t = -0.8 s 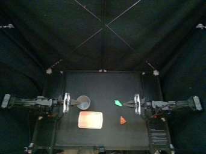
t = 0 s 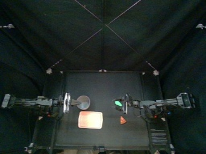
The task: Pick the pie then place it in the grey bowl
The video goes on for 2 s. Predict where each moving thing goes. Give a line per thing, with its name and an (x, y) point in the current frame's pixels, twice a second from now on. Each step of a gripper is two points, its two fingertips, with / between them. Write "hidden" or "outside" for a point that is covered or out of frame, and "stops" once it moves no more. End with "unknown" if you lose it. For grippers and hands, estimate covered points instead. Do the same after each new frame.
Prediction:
right gripper: (112, 100)/(112, 107) (118, 111)/(117, 119) (120, 114)/(120, 122) (120, 116)/(122, 123) (121, 117)/(123, 124)

